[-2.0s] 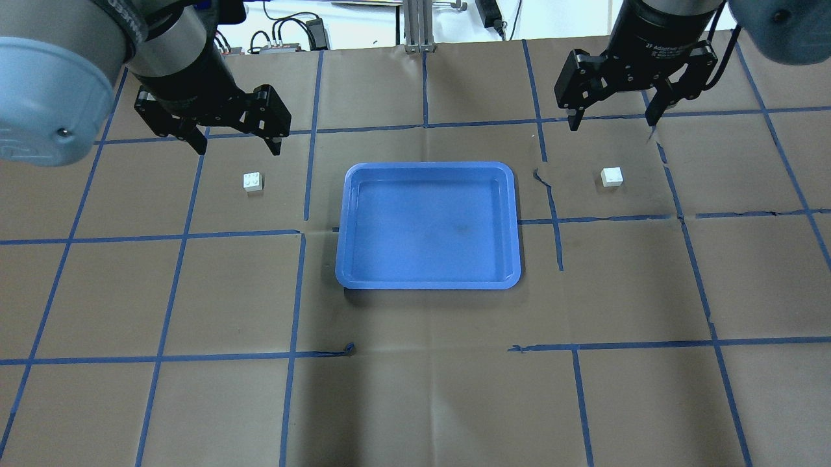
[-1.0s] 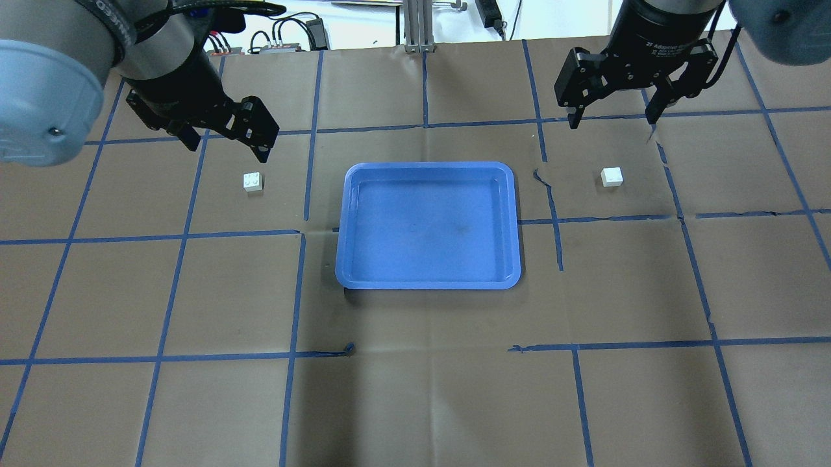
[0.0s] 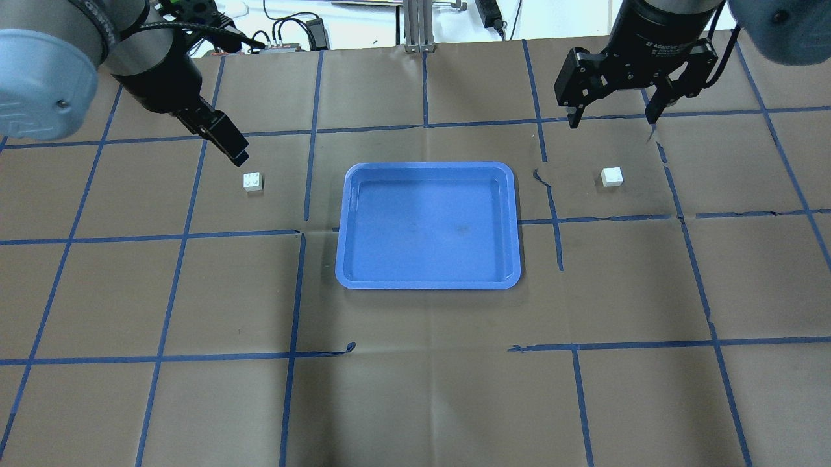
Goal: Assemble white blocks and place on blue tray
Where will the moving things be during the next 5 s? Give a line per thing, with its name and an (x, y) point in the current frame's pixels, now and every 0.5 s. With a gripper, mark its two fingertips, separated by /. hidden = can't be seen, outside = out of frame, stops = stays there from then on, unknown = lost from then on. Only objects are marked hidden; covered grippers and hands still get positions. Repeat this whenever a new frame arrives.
small white block: (253, 183) (253, 183) (253, 183) (253, 183) (253, 183) (298, 189) (346, 196) (393, 203) (410, 224) (415, 233) (417, 236)
robot's left gripper: (204, 127)/(226, 163) (219, 129)/(222, 168) (241, 143)/(241, 180) (249, 164)/(248, 198) (253, 173)/(252, 201) (259, 170)/(258, 184) (334, 167)/(333, 182) (398, 201)/(397, 216) (410, 221)/(410, 237) (413, 227)/(414, 242) (414, 223)/(415, 245)
robot's right gripper: (574, 123)/(645, 119) (574, 123)/(645, 119) (575, 123)/(645, 118) (582, 133)/(643, 109) (611, 141)/(633, 92) (677, 126)/(662, 74) (690, 134)/(664, 88) (676, 148)/(655, 108) (643, 159)/(629, 121) (616, 178)/(609, 140) (615, 188)/(606, 150)

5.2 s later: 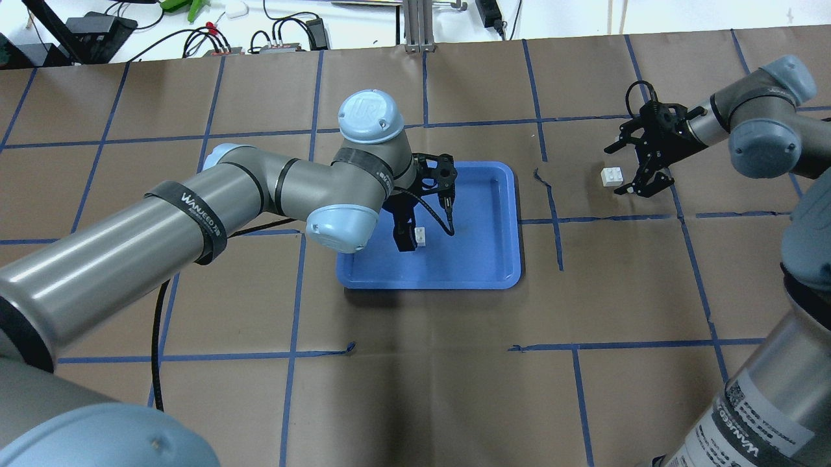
small white block: (612, 176) (612, 176) (610, 171) (616, 160) (600, 157) (535, 178) (483, 200) (455, 218) (443, 228) (436, 234) (432, 237)
robot's left gripper: (412, 206)/(413, 242) (389, 190)/(391, 235) (334, 176)/(351, 223) (285, 161)/(326, 199) (250, 160)/(311, 176) (221, 167)/(287, 169) stops
robot's right gripper: (617, 190)/(608, 152) (616, 187)/(609, 156) (611, 180)/(608, 165) (617, 168)/(614, 153) (611, 159)/(608, 143) (541, 186)/(536, 170) (481, 211)/(480, 194) (449, 230)/(448, 213) (440, 238)/(440, 222) (432, 246)/(432, 229) (433, 246)/(433, 230)

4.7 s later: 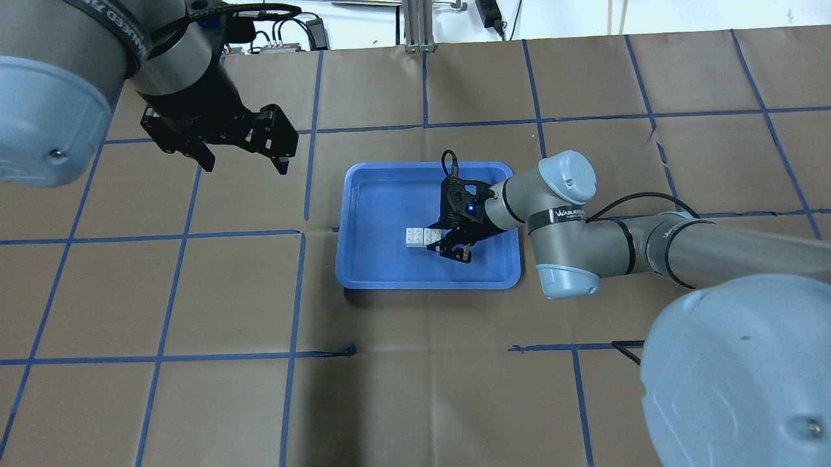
robot's right gripper: (432, 246)/(432, 230) (433, 246)/(434, 230) (432, 245)/(433, 229) (432, 247)/(433, 230) (433, 254)/(436, 217) (438, 244)/(443, 202) (456, 231)/(466, 190) (480, 212)/(507, 177) (513, 191)/(559, 169) (540, 157)/(601, 147) (555, 151)/(621, 143)

